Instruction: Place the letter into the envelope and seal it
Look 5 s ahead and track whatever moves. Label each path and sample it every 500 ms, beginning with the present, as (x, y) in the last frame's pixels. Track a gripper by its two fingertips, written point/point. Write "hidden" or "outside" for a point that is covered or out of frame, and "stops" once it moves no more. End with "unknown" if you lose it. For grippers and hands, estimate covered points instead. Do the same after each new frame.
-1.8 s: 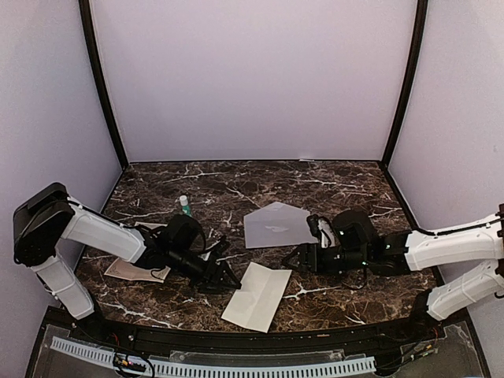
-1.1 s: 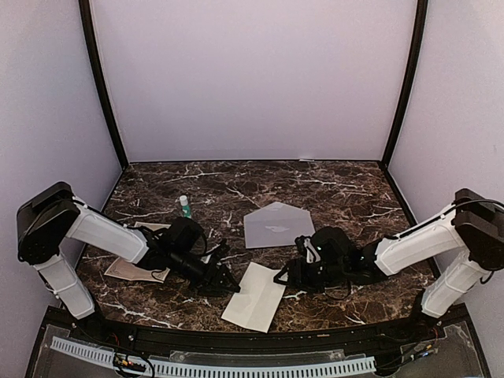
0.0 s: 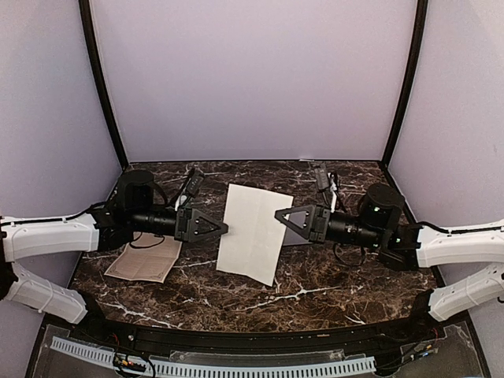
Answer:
cream folded letter: (254, 232) (252, 234) (251, 235) (257, 247) (253, 252) (256, 258) (262, 272) (255, 278) (247, 282) (246, 282) (252, 257)
robot's left gripper: (223, 228)/(227, 229) (233, 234)/(233, 235) (235, 236)/(235, 236) (240, 244)/(240, 245) (242, 248)/(242, 248) (245, 252)/(245, 252) (248, 261)/(248, 261) (249, 259)/(249, 259) (249, 261)/(249, 261) (249, 262)/(249, 262) (231, 213)/(234, 228)
robot's right gripper: (276, 214)/(277, 214) (275, 215)/(275, 215) (276, 212)/(280, 211) (285, 187)/(300, 189) (261, 243)/(267, 239) (258, 242)/(262, 237) (250, 242)/(254, 235) (249, 262)/(253, 255) (249, 270)/(251, 265) (251, 272)/(251, 271) (260, 254)/(260, 254)

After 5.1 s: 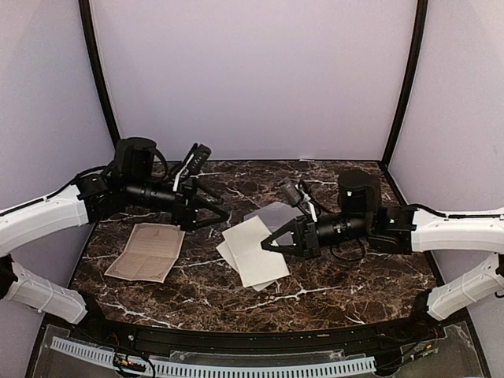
cream folded letter: (254, 253) (254, 208) (253, 218) (252, 228) (250, 238) (249, 245) (250, 246) (248, 244) (247, 246) stops
robot's left gripper: (224, 202)/(228, 217) (221, 192)/(219, 197) (230, 200)/(227, 202) (231, 208)/(231, 208) (237, 230)/(237, 230) (236, 239)/(236, 239) (230, 230)/(227, 236) (230, 227)/(229, 229) (229, 229)/(229, 229) stops
robot's right gripper: (262, 245)/(262, 245) (265, 201)/(265, 201) (261, 199)/(261, 199) (263, 205)/(269, 196) (261, 194)/(269, 182) (257, 228)/(259, 222) (258, 224)/(258, 223) (257, 222)/(257, 221) (261, 219)/(263, 211) (266, 212)/(268, 207) (263, 220)/(264, 214)

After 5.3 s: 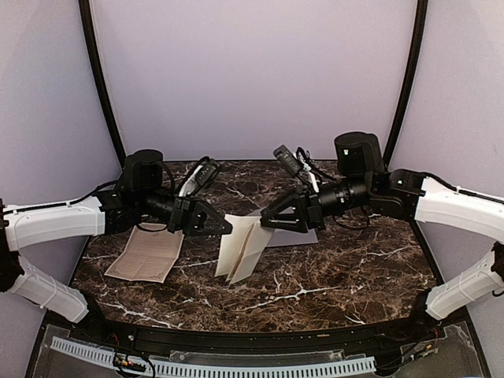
cream folded letter: (243, 246) (241, 248) (239, 250) (237, 249) (245, 251) (256, 227) (256, 215) (245, 214) (233, 220) (224, 225) (220, 231)
robot's left gripper: (231, 230)/(231, 230) (232, 230)/(232, 230) (232, 230)/(232, 230) (232, 229)/(231, 229) (231, 231)/(231, 231) (225, 213)/(225, 213) (222, 203)/(222, 203) (224, 203)/(224, 203) (231, 206)/(231, 206) (233, 208)/(233, 208) (237, 212)/(237, 212)
robot's right gripper: (262, 222)/(263, 215) (256, 226)/(256, 218) (255, 229)/(253, 218) (255, 234)/(250, 220) (261, 222)/(260, 205) (277, 194)/(291, 184) (289, 207)/(302, 204) (272, 211)/(272, 211) (235, 219)/(235, 218) (230, 220)/(230, 220) (228, 223)/(228, 223)

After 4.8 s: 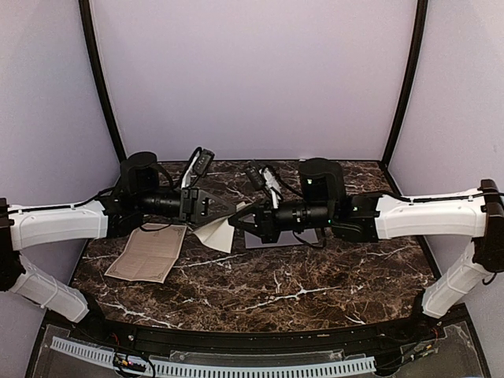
robot's left gripper: (236, 210)/(235, 210) (238, 214)/(238, 214) (238, 212)/(238, 212) (228, 214)/(227, 214) (225, 219)/(225, 219) (230, 216)/(223, 219) (228, 220)/(228, 225) (228, 227)/(228, 227) (226, 211)/(226, 211) (228, 215)/(228, 216) (227, 216)/(227, 217)
robot's right gripper: (229, 221)/(229, 221) (228, 226)/(229, 226) (224, 234)/(234, 221) (257, 202)/(269, 182) (238, 232)/(242, 218) (232, 224)/(232, 224) (236, 220)/(237, 220) (238, 218)/(251, 201) (249, 203)/(255, 196) (243, 208)/(243, 207) (243, 210)/(243, 210)

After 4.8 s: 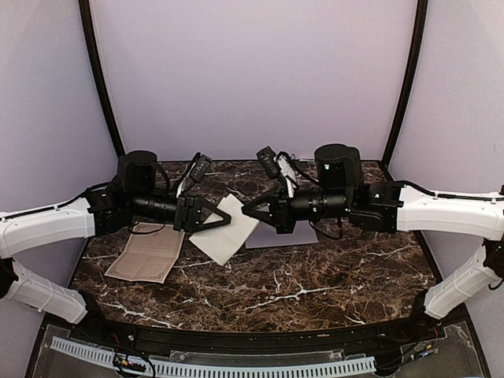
cream folded letter: (224, 230) (226, 232) (228, 233) (233, 236) (237, 240) (232, 229) (226, 209) (226, 205) (227, 202) (234, 198) (238, 200)
robot's left gripper: (229, 218)/(229, 220) (226, 215)/(226, 216) (220, 207)/(220, 208) (220, 204)/(219, 204) (222, 207)/(220, 208) (231, 230)/(231, 232) (221, 203)/(221, 203) (220, 189)/(220, 189) (225, 194)/(225, 194) (225, 196)/(222, 201) (220, 193)/(217, 196)
robot's right gripper: (243, 210)/(243, 210) (243, 211)/(243, 211) (245, 213)/(245, 213) (244, 217)/(244, 217) (243, 218)/(243, 218) (243, 216)/(243, 216) (257, 199)/(277, 193) (233, 205)/(246, 197) (231, 196)/(234, 192) (239, 188)/(239, 188) (246, 189)/(246, 189)

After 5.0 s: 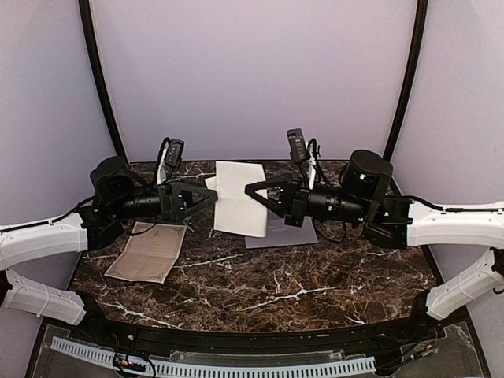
cream folded letter: (239, 199) (236, 211) (233, 204) (232, 201) (232, 204) (234, 224) (236, 230) (238, 232) (240, 228) (240, 229) (242, 232)
robot's left gripper: (218, 191)/(216, 195) (223, 194)/(223, 194) (218, 185)/(218, 185) (216, 182)/(216, 182) (216, 187)/(216, 187) (221, 210)/(221, 210) (225, 215)/(225, 215) (229, 212)/(221, 218) (223, 215)/(223, 215) (227, 215)/(227, 215) (233, 229)/(233, 229)
robot's right gripper: (247, 188)/(247, 188) (242, 200)/(242, 199) (243, 215)/(246, 211) (251, 222)/(253, 217) (253, 221)/(258, 214) (244, 198)/(252, 187) (239, 208)/(241, 202) (247, 207)/(247, 207) (250, 204)/(251, 202) (250, 210)/(258, 197) (244, 227)/(248, 219)

